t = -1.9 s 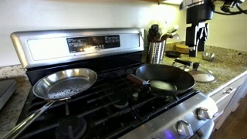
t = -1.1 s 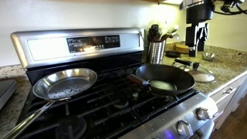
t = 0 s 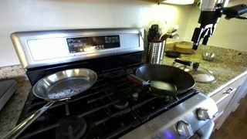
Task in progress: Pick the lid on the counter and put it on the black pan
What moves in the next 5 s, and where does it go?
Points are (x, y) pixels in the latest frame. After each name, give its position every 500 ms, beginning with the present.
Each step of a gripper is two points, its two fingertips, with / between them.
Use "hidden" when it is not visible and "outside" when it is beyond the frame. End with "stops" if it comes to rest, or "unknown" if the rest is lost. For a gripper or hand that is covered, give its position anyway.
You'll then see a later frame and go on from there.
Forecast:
gripper: (203, 44)/(195, 49) (204, 45)/(195, 50) (211, 45)/(202, 49) (207, 52)/(198, 55) (204, 57)/(195, 59) (204, 60)/(195, 62) (202, 62)/(193, 64) (201, 62)/(191, 64) (200, 64)/(191, 67) (200, 64)/(190, 67) (199, 67)/(191, 68)

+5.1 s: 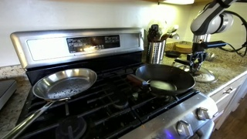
shiny metal lid with knob: (196, 73) (196, 73) (197, 68) (201, 58) (203, 46) (190, 44) (177, 47) (166, 59) (162, 68) (162, 74) (164, 76)
gripper: (198, 67)/(191, 68) (197, 67)/(192, 68) (200, 63)/(195, 64) (205, 52)/(200, 53) (207, 38)/(202, 39) (192, 35)/(187, 37) (179, 37)/(175, 39) (167, 49)/(164, 51) (162, 57)/(161, 60) (161, 63)/(161, 66) (162, 65)/(162, 68)

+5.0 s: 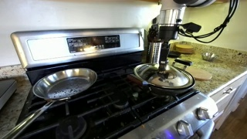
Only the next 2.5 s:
gripper: (162, 65)/(162, 68) (163, 66)/(162, 68) (164, 66)/(163, 69) (166, 63)/(165, 68) (172, 51)/(169, 57) (180, 42)/(173, 46)

